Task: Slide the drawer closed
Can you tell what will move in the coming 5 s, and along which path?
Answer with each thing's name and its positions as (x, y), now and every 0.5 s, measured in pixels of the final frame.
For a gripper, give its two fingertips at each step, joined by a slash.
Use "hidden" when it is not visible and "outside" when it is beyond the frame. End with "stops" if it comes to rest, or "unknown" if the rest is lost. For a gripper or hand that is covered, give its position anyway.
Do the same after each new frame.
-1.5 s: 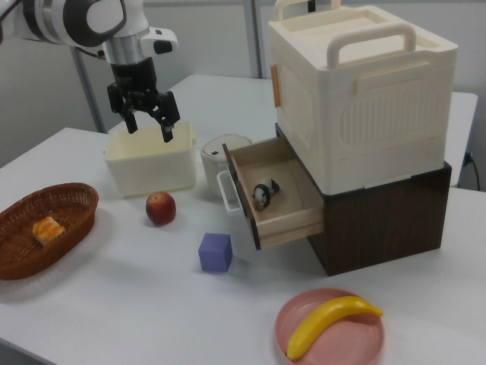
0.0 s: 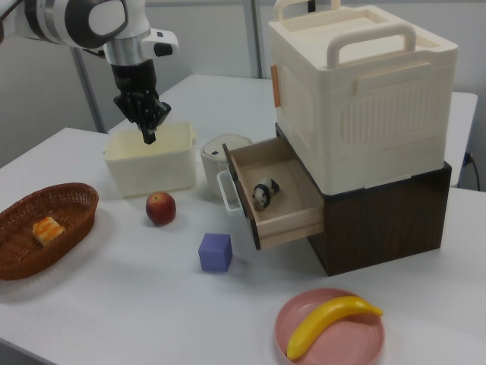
wooden drawer with white handle: (279, 189) (279, 189) (279, 189) (279, 189) (282, 189) (291, 186) (311, 181) (328, 178) (339, 175) stops
toy panda: (265, 193) (265, 193) (265, 193) (265, 193) (267, 192) (276, 190) (291, 186) hidden hidden hidden hidden
gripper: (151, 142)/(150, 142) (150, 158)/(150, 158) (195, 188)/(195, 188) (205, 193)/(205, 193) (216, 194)/(216, 194) (228, 195)/(228, 195) (252, 201)/(252, 201) (272, 196)/(272, 195) (282, 187)/(282, 187) (283, 189)/(283, 189) (268, 188)/(268, 187)

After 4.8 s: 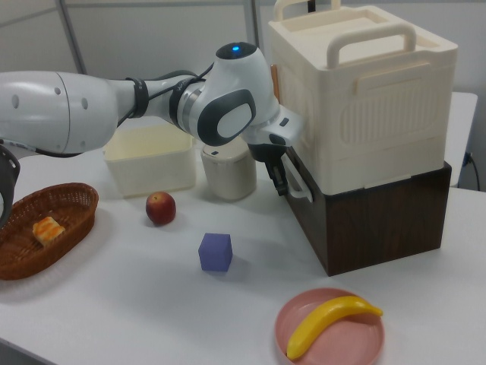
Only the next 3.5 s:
gripper: (284, 193)/(284, 192) (231, 170)/(231, 170) (174, 144)/(174, 144) (155, 130)/(155, 130) (161, 137)/(143, 132) (171, 140)/(137, 130) (179, 138)/(145, 131) (177, 139)/(143, 132)

